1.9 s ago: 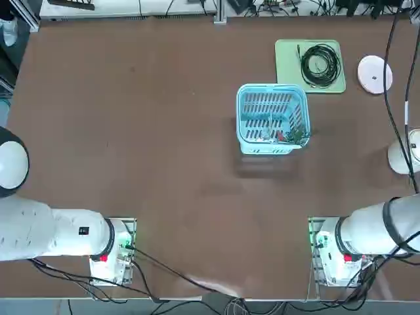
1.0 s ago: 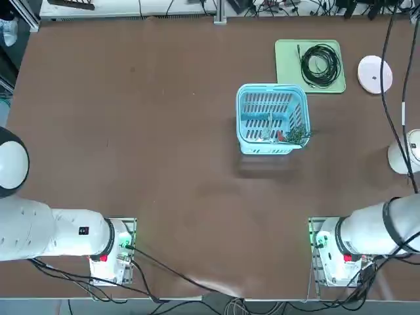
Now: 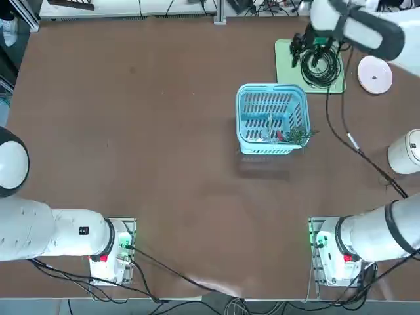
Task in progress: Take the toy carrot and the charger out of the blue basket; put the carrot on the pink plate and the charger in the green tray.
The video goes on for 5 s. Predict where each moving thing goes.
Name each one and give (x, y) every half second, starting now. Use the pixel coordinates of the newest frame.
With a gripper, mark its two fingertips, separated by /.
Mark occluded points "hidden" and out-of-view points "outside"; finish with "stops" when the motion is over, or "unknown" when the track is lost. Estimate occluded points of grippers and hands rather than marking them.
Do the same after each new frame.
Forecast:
toy carrot with green leaves: (291, 136) (291, 136) (291, 136) (291, 136) (291, 136) hidden hidden hidden hidden hidden (297, 103)
right gripper: (293, 67)/(313, 66) (277, 98)/(295, 98) (278, 110)/(296, 112) (275, 129)/(293, 129) (274, 140)/(289, 141) (274, 142)/(288, 141) (274, 143)/(287, 142) (277, 145)/(286, 143) (277, 143)/(284, 141) (279, 129)/(285, 129) (282, 113)/(287, 114)

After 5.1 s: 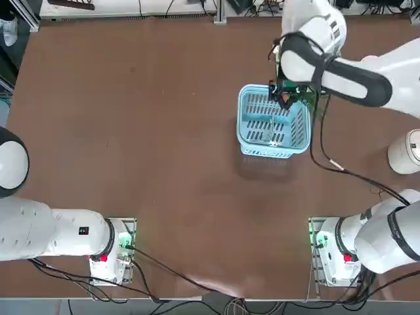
toy carrot with green leaves: (300, 97) (319, 68) (367, 43) (388, 40) (394, 50) (396, 61) (396, 65) (396, 68) (396, 70) (380, 88) (380, 89)
right gripper: (282, 108)/(288, 108) (299, 80)/(305, 81) (337, 56)/(343, 58) (363, 52)/(368, 53) (374, 59)/(380, 61) (377, 68)/(382, 71) (377, 70)/(381, 74) (377, 74)/(381, 79) (376, 79)/(385, 79) (374, 80)/(389, 77) (373, 68)/(391, 65)

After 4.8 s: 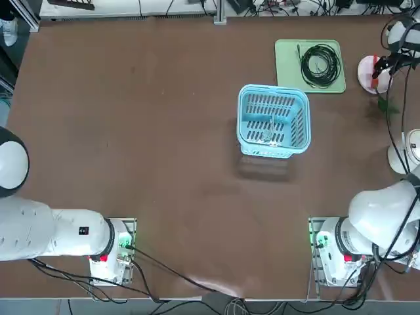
right gripper: (373, 78)/(391, 74) (372, 59)/(391, 55) (364, 41)/(385, 39) (337, 36)/(360, 36) (315, 50)/(337, 55) (298, 74)/(319, 78) (282, 97)/(301, 100) (268, 116)/(286, 118) (266, 121)/(282, 122) (264, 125)/(277, 125) (264, 127)/(277, 127)

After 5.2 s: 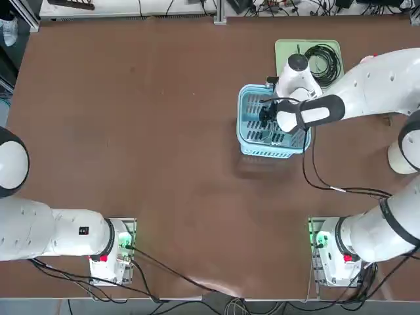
pale blue charger with cable: (269, 131) (269, 131) (269, 131) (269, 131) (269, 131) (270, 131) (272, 129) (275, 119) (279, 102) (283, 83) (302, 62)
right gripper: (264, 128)/(276, 128) (265, 129)/(274, 128) (268, 129)/(272, 128) (268, 129)/(272, 128) (268, 128)/(272, 127) (269, 127)/(273, 126) (273, 124)/(276, 123) (276, 111)/(280, 111) (277, 93)/(282, 93) (284, 70)/(289, 69) (304, 48)/(309, 46)

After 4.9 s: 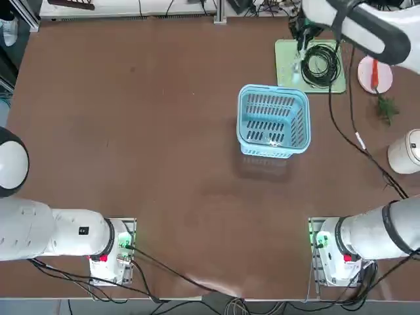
pale blue charger with cable: (299, 64) (314, 56) (308, 58) (306, 62) (307, 67) (307, 68) (308, 69) (311, 69) stops
right gripper: (299, 50)/(304, 49) (318, 41)/(324, 40) (310, 46)/(314, 45) (306, 55)/(311, 55) (303, 62)/(308, 62) (303, 64)/(308, 63) (303, 66)/(313, 59) (306, 56)/(322, 47) (311, 37)/(327, 31) outside outside

